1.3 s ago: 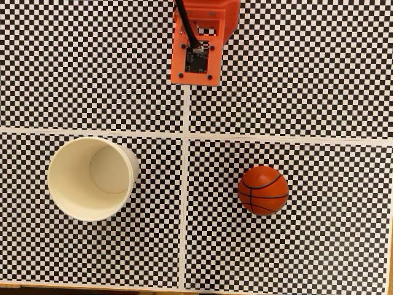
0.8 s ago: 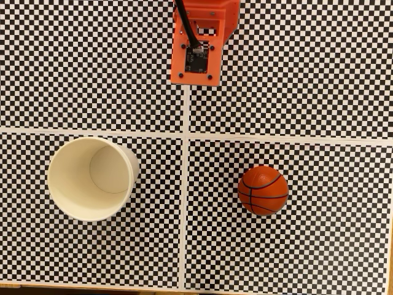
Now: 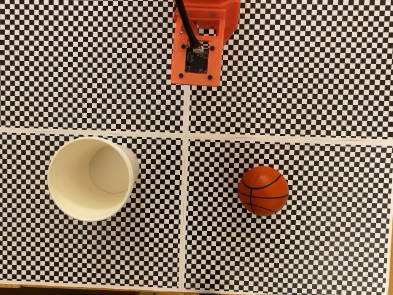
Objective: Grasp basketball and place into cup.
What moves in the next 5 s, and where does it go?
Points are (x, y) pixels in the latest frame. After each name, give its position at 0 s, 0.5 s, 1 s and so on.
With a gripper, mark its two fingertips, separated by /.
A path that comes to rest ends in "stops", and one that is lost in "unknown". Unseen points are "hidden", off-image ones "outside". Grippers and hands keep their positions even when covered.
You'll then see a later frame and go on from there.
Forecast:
orange robot gripper: (193, 66)/(202, 67) (194, 66)/(202, 67) (194, 66)/(202, 67) (194, 66)/(203, 67) (199, 67)/(208, 67) (196, 68)/(206, 68) (207, 92)/(218, 92) (231, 156)/(244, 157) (239, 174)/(264, 173) (243, 185)/(283, 181) (233, 184)/(294, 178)

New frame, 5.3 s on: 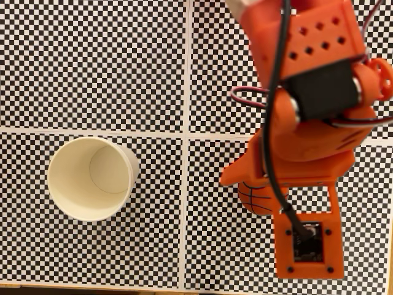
small orange basketball: (263, 191) (263, 191) (263, 191) (263, 191) (263, 191) (266, 192) (269, 193) (272, 195) (273, 202) (249, 212) (204, 212)
orange robot gripper: (222, 182)/(294, 179) (218, 186)/(293, 184) (216, 189)/(292, 188) (218, 190)/(289, 193) (222, 192)/(292, 195) (231, 193)/(290, 196) (239, 194)/(288, 198) (248, 195)/(287, 201) (257, 202)/(290, 206) (227, 213)/(270, 218) (177, 214)/(228, 220)

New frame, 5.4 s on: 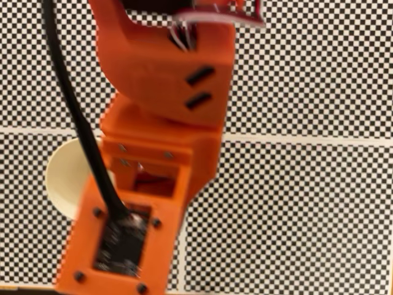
small orange basketball: (152, 200) (108, 172) (78, 171) (53, 187) (47, 195) (55, 189) (60, 187) (64, 185) (73, 188) (91, 181) (99, 177)
orange robot gripper: (122, 200)/(177, 213) (77, 166)/(131, 185) (49, 162)/(102, 184) (26, 179)/(76, 203) (21, 186)/(68, 211) (29, 181)/(75, 206) (34, 180)/(80, 204) (39, 178)/(86, 201) (43, 185)/(92, 207) (46, 187)/(99, 209) (48, 187)/(101, 210)

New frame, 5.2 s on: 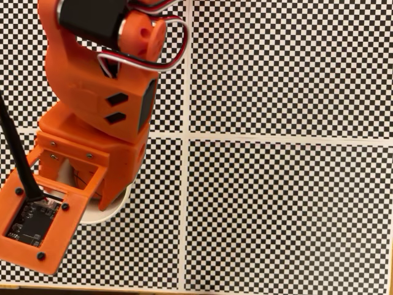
orange robot gripper: (48, 187)/(101, 210) (53, 189)/(96, 207) (136, 174)/(159, 178) (186, 127)/(207, 128) (190, 119)/(208, 120) (187, 90)/(200, 91) (197, 72)/(208, 72) (201, 68)/(212, 68) (203, 68)/(214, 67) stops

